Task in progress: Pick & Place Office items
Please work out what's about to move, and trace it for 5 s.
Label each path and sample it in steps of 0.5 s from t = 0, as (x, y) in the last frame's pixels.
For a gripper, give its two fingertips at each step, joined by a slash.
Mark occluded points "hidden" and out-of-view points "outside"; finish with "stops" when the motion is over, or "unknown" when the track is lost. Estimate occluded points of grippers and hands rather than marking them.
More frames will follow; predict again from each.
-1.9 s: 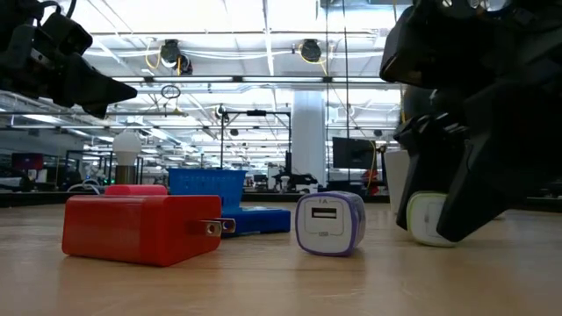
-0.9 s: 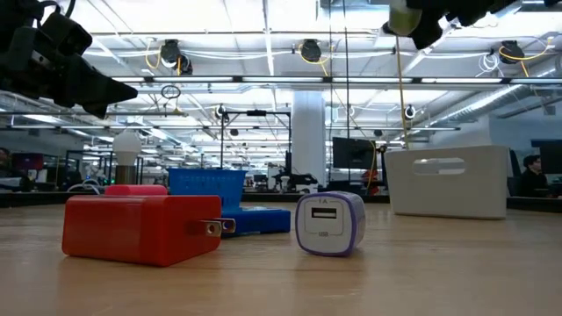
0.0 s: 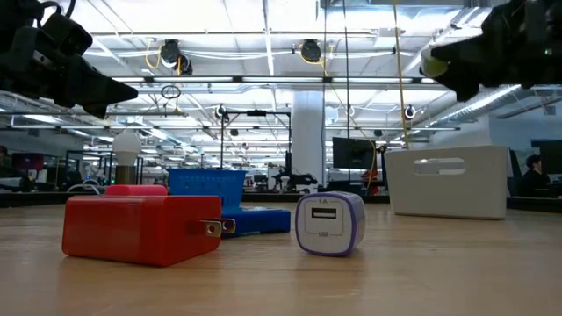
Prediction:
white and green USB charger: (435, 61) (437, 67) (437, 63) (437, 56) (425, 51) (420, 108) (443, 175) hidden hidden hidden hidden
robot's right gripper: (438, 60)/(428, 74) (438, 82)/(428, 93) (438, 86)/(428, 98) (439, 77)/(428, 88) (425, 57)/(420, 68) (418, 117)/(418, 122) (436, 176)/(437, 176) (447, 201)/(447, 198) (445, 199)/(445, 194) (427, 140)/(428, 143) (410, 65)/(409, 67)

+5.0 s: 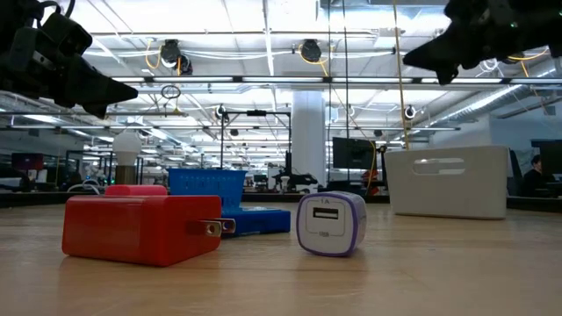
robot's left gripper: (137, 97)/(136, 96) (137, 97)/(136, 96) (137, 97)/(136, 96) (137, 96)/(136, 95) (165, 80)/(165, 80) (234, 104)/(234, 102) (263, 174)/(269, 164) (246, 206)/(251, 211) (242, 198)/(247, 207) (248, 178)/(264, 176) (236, 199)/(248, 206)
robot's right gripper: (410, 65)/(409, 67) (425, 68)/(425, 69) (427, 91)/(427, 91) (427, 94)/(427, 95) (427, 95)/(427, 95) (427, 99)/(427, 99) (427, 99)/(427, 99) (427, 101)/(427, 101) stops

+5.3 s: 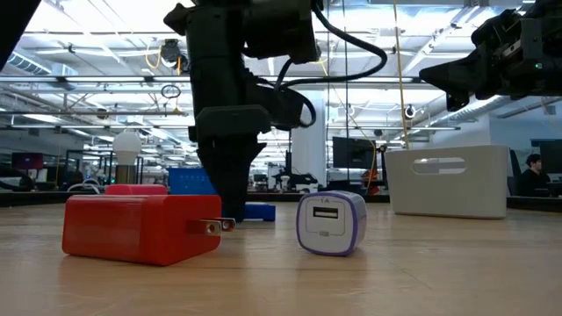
flat blue box: (243, 212) (244, 212) (249, 53) hidden hidden (129, 67) (128, 78) (130, 73) (146, 57) (182, 92) (201, 139)
robot's left gripper: (223, 210)/(227, 221) (235, 215)/(232, 220) (254, 85)/(250, 78) outside (145, 53)/(143, 47) (134, 76)/(133, 69) (135, 90)/(134, 83) (136, 92)/(135, 86) (144, 52)/(144, 42) (189, 100)/(192, 95) (206, 168)/(210, 164)
robot's right gripper: (426, 105)/(426, 105) (426, 105)/(426, 105) (427, 110)/(426, 110) (427, 110)/(427, 110) (427, 111)/(427, 111) (427, 115)/(426, 115) (427, 115)/(426, 115) (427, 115)/(426, 115) (425, 116)/(425, 116) (425, 120)/(424, 120) (425, 120)/(424, 120)

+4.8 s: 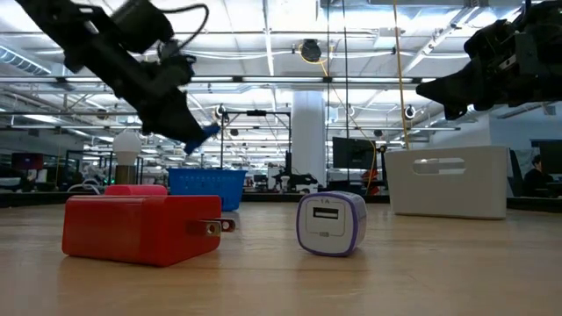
robot's left gripper: (202, 143)/(206, 139) (205, 187)/(210, 185) (208, 185)/(215, 181) (216, 173)/(220, 169) (217, 85)/(215, 81) (185, 41)/(185, 41) (172, 43)/(172, 43) (149, 49)/(149, 49) (146, 68)/(146, 68) (147, 92)/(147, 92) (147, 94)/(147, 94)

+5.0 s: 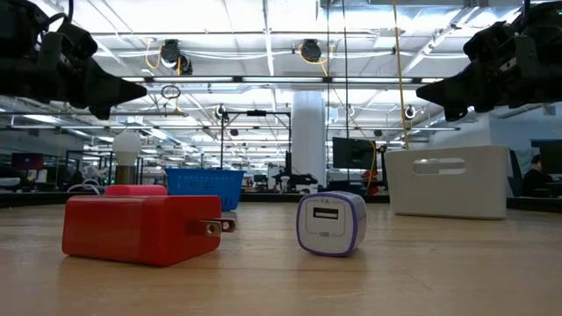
white and purple USB charger: (330, 224) (330, 224) (330, 224) (330, 224) (330, 224) (330, 224) (330, 224) (330, 224) (320, 218) hidden hidden
robot's left gripper: (147, 94)/(147, 94) (147, 95)/(146, 94) (147, 95)/(146, 94) (149, 107)/(148, 106) (149, 111)/(149, 110) stops
robot's right gripper: (425, 123)/(425, 123) (428, 90)/(427, 90) (403, 61)/(403, 61) (345, 46)/(334, 54) (360, 78)/(302, 99) (351, 184)/(278, 179) (346, 234)/(272, 230) (346, 237)/(285, 237) (332, 260)/(296, 257) (310, 73)/(279, 85) outside/(362, 12)

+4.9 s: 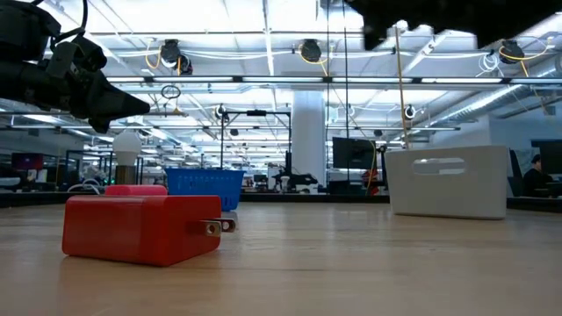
white and purple USB charger: hidden (417, 32) (423, 59) (423, 66) (417, 68) (422, 107) (431, 155) hidden hidden hidden hidden
robot's right gripper: outside/(340, 4) (417, 37)/(410, 46) (425, 70)/(421, 76) (425, 81)/(421, 86) (423, 84)/(419, 89) (416, 111)/(416, 114) (439, 156)/(440, 155) (445, 185)/(446, 182) (445, 190)/(447, 186) (421, 142)/(424, 144) (411, 63)/(410, 66)

